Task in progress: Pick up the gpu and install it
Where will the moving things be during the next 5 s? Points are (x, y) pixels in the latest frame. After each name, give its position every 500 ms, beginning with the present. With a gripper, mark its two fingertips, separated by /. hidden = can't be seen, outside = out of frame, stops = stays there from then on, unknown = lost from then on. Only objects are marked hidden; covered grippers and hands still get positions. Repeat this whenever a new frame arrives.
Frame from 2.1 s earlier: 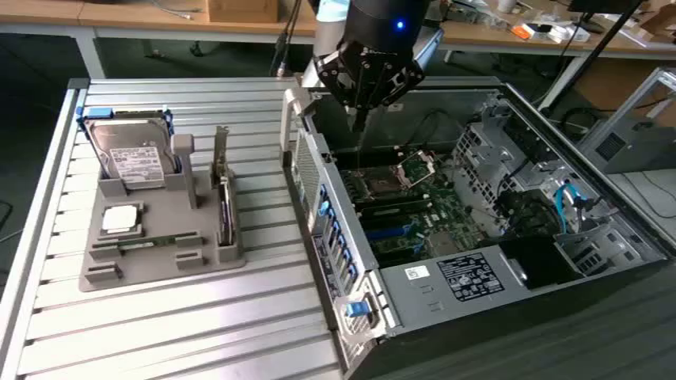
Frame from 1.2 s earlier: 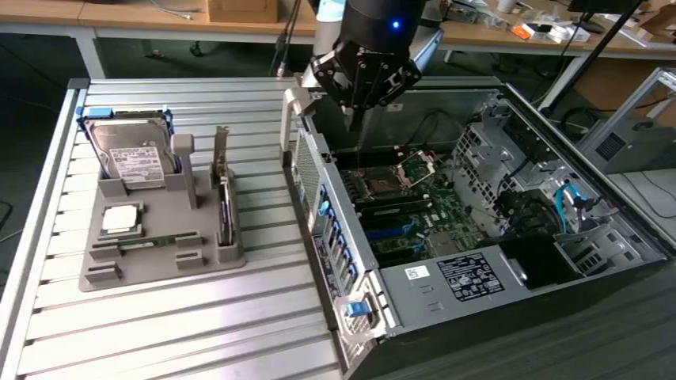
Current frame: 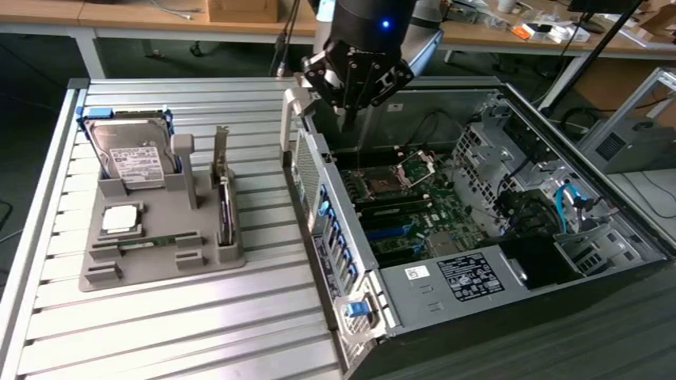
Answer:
gripper: (344, 126)/(344, 126) (343, 126)/(342, 126) (341, 126)/(341, 126) (339, 127)/(338, 127) (335, 127)/(335, 127) (332, 127)/(331, 127) (328, 127)/(328, 127) (325, 127)/(325, 127) stops

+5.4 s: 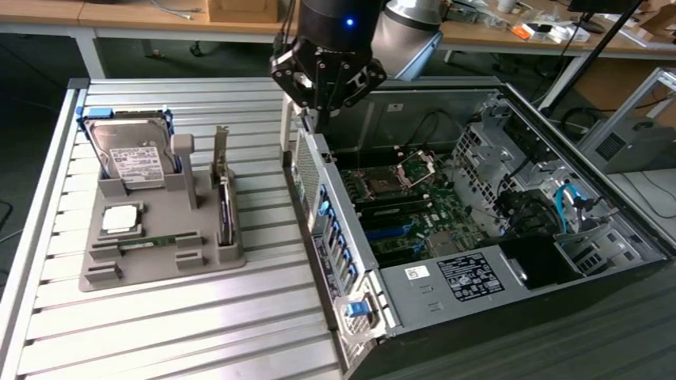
gripper: (319, 128)/(319, 128) (317, 128)/(317, 128) (315, 128)/(315, 128) (313, 128)/(313, 128) (312, 128)/(311, 128) (309, 128)/(309, 128) (307, 128)/(307, 128) (306, 128)/(305, 128) (303, 128)/(303, 128) (301, 129)/(300, 129) (297, 129)/(297, 129)

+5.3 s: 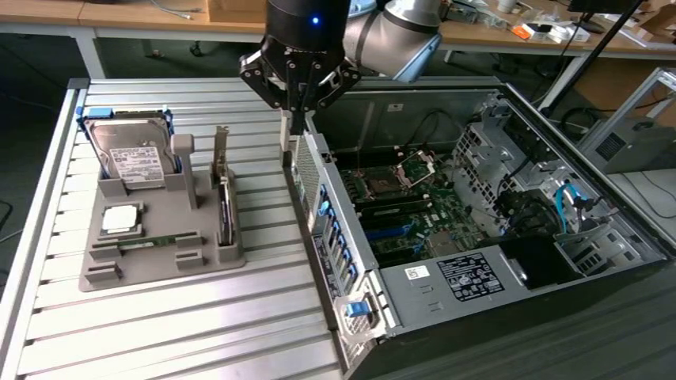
gripper: (295, 129)/(295, 129) (292, 129)/(292, 129) (289, 129)/(289, 129) (286, 129)/(286, 129) (283, 129)/(283, 129) (280, 130)/(279, 130) (276, 130)/(276, 130) (273, 130)/(272, 130) (269, 130)/(269, 130) (266, 130)/(266, 130) (263, 131)/(263, 131)

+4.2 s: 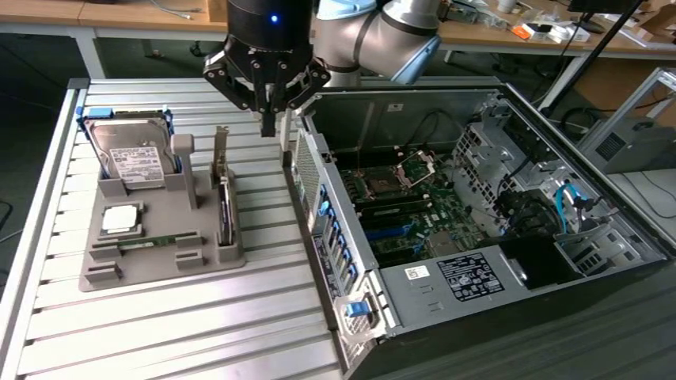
gripper: (268, 130)/(267, 130) (265, 130)/(264, 130) (262, 131)/(261, 131) (258, 131)/(257, 131) (254, 131)/(254, 131) (250, 131)/(250, 131) (246, 131)/(246, 131) (242, 132)/(242, 132) (237, 132)/(237, 132) (233, 132)/(232, 132) (229, 132)/(228, 132)

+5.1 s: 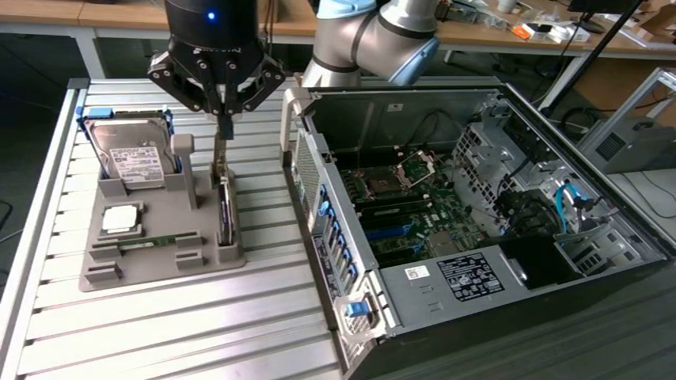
gripper: (228, 132)/(227, 132) (223, 133)/(223, 133) (219, 133)/(218, 133) (213, 133)/(213, 133) (212, 133)/(211, 133) (212, 133)/(211, 133) (212, 133)/(211, 133) (220, 133)/(203, 133) (229, 132)/(194, 133) stops

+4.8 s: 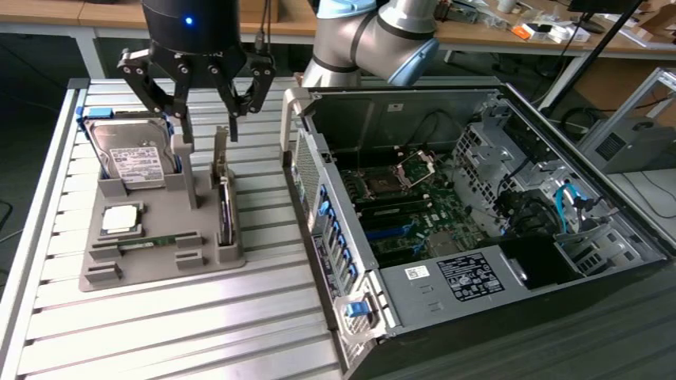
gripper: (232, 133)/(191, 133) (232, 141)/(192, 141) (233, 146)/(193, 147) (233, 150)/(195, 151) (234, 152)/(197, 153) (235, 156)/(197, 157) (236, 160)/(199, 161) (237, 163)/(201, 164) (239, 165)/(204, 166) (241, 168)/(205, 169) (242, 170)/(207, 172)

